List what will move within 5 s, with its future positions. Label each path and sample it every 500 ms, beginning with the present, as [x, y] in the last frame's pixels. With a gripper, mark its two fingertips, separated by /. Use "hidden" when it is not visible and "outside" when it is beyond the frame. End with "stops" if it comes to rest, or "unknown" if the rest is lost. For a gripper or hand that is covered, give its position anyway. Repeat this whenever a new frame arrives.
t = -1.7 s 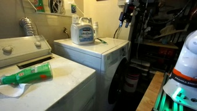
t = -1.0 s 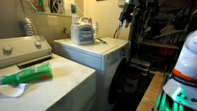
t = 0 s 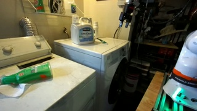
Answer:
green and white scrub brush: [100, 40] [100, 40] [100, 40] [100, 40] [100, 40] [100, 40] [100, 40] [101, 39] [101, 36] [102, 34] [112, 31]
gripper: [126, 28]/[121, 27] [120, 29]/[115, 29] [115, 33]/[110, 34] [111, 37]/[106, 38] [107, 39]/[102, 40] [105, 40]/[100, 41] [104, 41]/[99, 42] [101, 42]/[100, 43] [101, 41]/[100, 41] [105, 36]/[104, 36] [120, 32]/[119, 32]

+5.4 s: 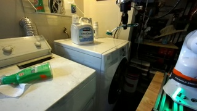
green and white scrub brush: [121, 28] [113, 31] [103, 40] [100, 43] [92, 47] [83, 51] [74, 55] [74, 58] [75, 61] [77, 59] [79, 39]
gripper: [125, 29]/[125, 29] [118, 31]/[119, 32] [109, 41]/[111, 41] [107, 42]/[109, 43] [99, 48]/[100, 49] [88, 47]/[88, 48] [79, 53]/[79, 54] [85, 52]/[85, 53] [84, 58]/[86, 58] [84, 54]/[86, 54] [87, 37]/[88, 38]

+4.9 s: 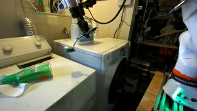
green and white scrub brush: [79, 39] [80, 43] [78, 44] [75, 51] [75, 56] [78, 60] [86, 62] [95, 63] [86, 60] [78, 57] [70, 55]
gripper: [87, 37]/[88, 37] [87, 41]/[87, 42] [84, 42]/[85, 43] [81, 48]/[82, 50] [82, 52]/[83, 54] [85, 55]/[87, 56] [92, 56]/[94, 57] [100, 55]/[103, 55] [90, 45]/[93, 46] [84, 48]/[86, 50] [77, 52]/[78, 54]

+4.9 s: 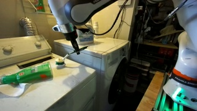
green and white scrub brush: [70, 55] [70, 57] [70, 60] [73, 64] [78, 67] [80, 57] [82, 47] [82, 45] [79, 51] [78, 55] [82, 56]
gripper: [78, 52]/[79, 54] [77, 54]/[78, 56] [78, 55]/[79, 56] [79, 58]/[81, 58] [86, 61]/[89, 61] [92, 52]/[96, 52] [91, 38]/[93, 38] [89, 42]/[90, 43] [85, 48]/[86, 50] [85, 51]/[86, 52] [88, 50]/[90, 51]

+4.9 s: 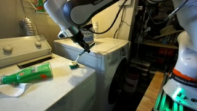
green and white scrub brush: [81, 55] [85, 59] [90, 53] [95, 48] [99, 33] [102, 32] [101, 32] [97, 34] [93, 38] [93, 42] [94, 44]
gripper: [87, 50]/[89, 52] [91, 53]/[93, 53] [99, 55]/[102, 56] [102, 45]/[104, 45] [106, 32]/[107, 33] [108, 32]/[109, 33] [107, 32]/[108, 33] [102, 34]/[102, 35] [98, 38]/[98, 39] [97, 40]/[97, 41] [98, 36]/[97, 38]

